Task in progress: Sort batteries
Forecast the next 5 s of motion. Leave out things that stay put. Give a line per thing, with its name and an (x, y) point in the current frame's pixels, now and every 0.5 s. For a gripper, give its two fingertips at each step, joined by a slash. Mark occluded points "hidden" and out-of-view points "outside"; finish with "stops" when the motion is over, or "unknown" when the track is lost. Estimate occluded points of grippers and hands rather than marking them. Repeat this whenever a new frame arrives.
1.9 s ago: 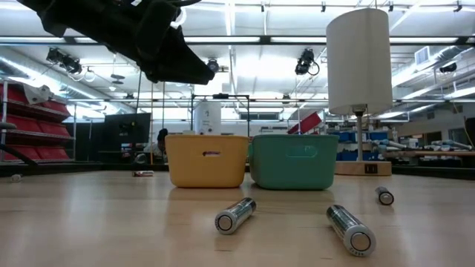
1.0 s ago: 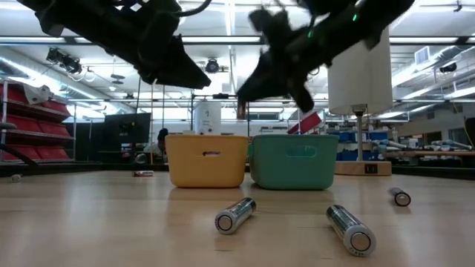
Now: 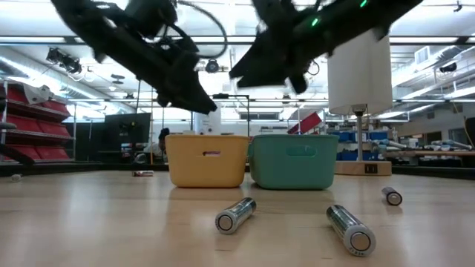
silver and black battery: (392, 196) (398, 196) (402, 197) stops
robot's left gripper: (209, 112)/(216, 109) (213, 130)/(217, 129) (222, 157)/(227, 157) (215, 172)/(218, 173) (215, 172)/(215, 172) (220, 145)/(221, 144) (256, 116)/(256, 115) (275, 109)/(277, 105) (213, 119)/(216, 117) (144, 155)/(154, 158) (145, 164)/(154, 164)
robot's right gripper: (232, 77)/(239, 84) (285, 81)/(292, 85) (322, 132)/(330, 135) (328, 135)/(335, 138) (325, 133)/(330, 135) (311, 91)/(314, 93) (334, 81)/(336, 83) (345, 75)/(347, 78) (349, 80)/(350, 82) (348, 80)/(350, 82) (344, 84)/(346, 85)

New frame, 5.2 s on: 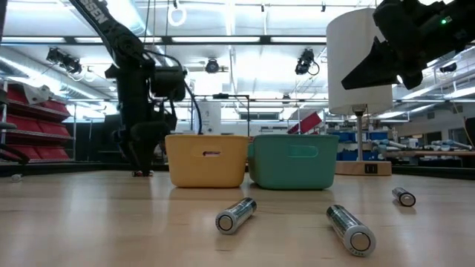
red and silver battery: (142, 174) (149, 170) (194, 129) hidden hidden hidden hidden hidden hidden hidden hidden
robot's left gripper: (138, 173)/(146, 175) (145, 178)/(146, 178) (192, 135)/(193, 134) (260, 82)/(261, 80) (271, 114)/(275, 107) (220, 109)/(222, 102) (98, 129)/(105, 127) (42, 155)/(33, 160) (17, 163)/outside (36, 170)/(9, 177) (18, 178)/outside
robot's right gripper: (344, 84)/(345, 86) (344, 86)/(345, 87) (352, 97)/(353, 98) (352, 98)/(354, 99) (354, 100)/(356, 101) (358, 104)/(359, 105) (365, 121)/(367, 121) (362, 120)/(364, 121) stops

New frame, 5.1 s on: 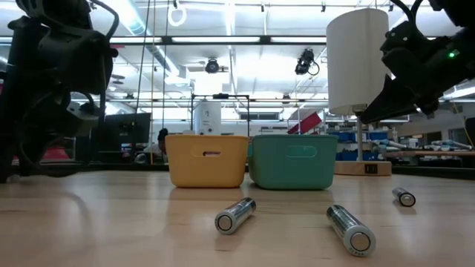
silver and black battery: (13, 179) (47, 169) (81, 159) (194, 76) (256, 88) hidden hidden hidden hidden hidden hidden
robot's left gripper: (17, 179)/outside (10, 187)/(4, 190) (84, 161)/(82, 162) (198, 76)/(199, 74) (259, 86)/(261, 83) (282, 113)/(287, 107) (290, 88)/(295, 77) (285, 86)/(288, 75) (270, 99)/(272, 89) (249, 78)/(248, 67) (212, 10)/outside
robot's right gripper: (361, 119)/(363, 120) (361, 119)/(363, 120) (358, 115)/(359, 116) (359, 117)/(360, 118) (365, 125)/(365, 125) (359, 111)/(359, 113) (440, 146)/(438, 146) outside outside outside outside

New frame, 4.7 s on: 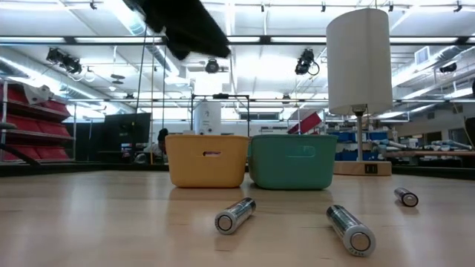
dark battery: hidden hidden (361, 90) (318, 133) hidden hidden hidden hidden hidden hidden hidden
silver and black battery: (406, 197) (406, 197) (406, 197) (406, 197) (406, 197) (406, 197) (406, 197) (406, 197) (406, 197) (406, 197) (393, 199)
robot's left gripper: (229, 56)/(228, 45) outside (189, 13)/(188, 6) (183, 48)/(182, 42) (184, 70)/(183, 66) (189, 61)/(187, 56) (163, 81)/(157, 74) (189, 83)/(186, 77) (199, 78)/(198, 71) (204, 60)/(201, 51) (219, 62)/(218, 53)
robot's right gripper: outside outside (375, 96)/(373, 97) (286, 111)/(286, 112) (282, 121)/(281, 124) (277, 109)/(277, 113) (279, 84)/(278, 89) (423, 135)/(384, 135) (414, 168)/(378, 164) (423, 179)/(389, 176) (413, 210)/(391, 206)

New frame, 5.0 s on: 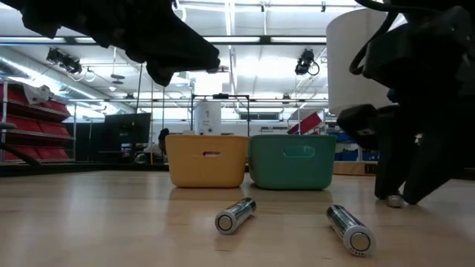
silver and black battery: (393, 199) (327, 154) (281, 84) (278, 84) (276, 88) hidden hidden hidden hidden hidden hidden
robot's left gripper: (219, 62)/(218, 53) (240, 75)/(241, 64) (258, 70)/(262, 52) (269, 86)/(278, 72) (275, 87)/(277, 85) (271, 96)/(280, 85) (259, 100)/(241, 75) (246, 113)/(202, 94) (287, 209)/(237, 243) (267, 238)/outside (253, 250)/outside
robot's right gripper: (413, 210)/(391, 206) (349, 157)/(348, 157) (297, 90)/(297, 90) (293, 88)/(293, 88) (290, 92)/(290, 92) (293, 100)/(295, 101) (295, 68)/(301, 69) (294, 63)/(301, 66) stops

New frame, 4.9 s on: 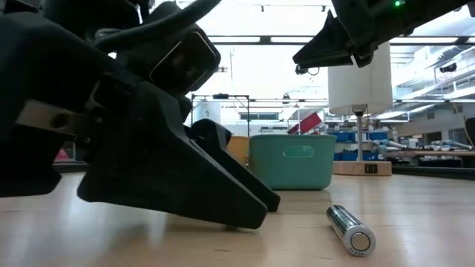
silver and black battery: hidden hidden (278, 95) (282, 97) (289, 131) hidden hidden hidden hidden hidden hidden
robot's left gripper: (254, 249)/outside (260, 209)/(233, 228) (286, 91)/(283, 80) (288, 101)/(297, 95) (288, 102)/(304, 91) (293, 101)/(300, 80) (311, 128)/(326, 109) (366, 219)/outside (399, 217)/outside outside outside
robot's right gripper: (295, 61)/(301, 65) (296, 62)/(302, 66) (298, 67)/(303, 69) (305, 84)/(310, 83) (320, 102)/(328, 100) (323, 102)/(331, 100) (322, 101)/(331, 100) (322, 100)/(331, 99) (323, 98)/(331, 98) (325, 103)/(333, 103) (326, 103)/(334, 102)

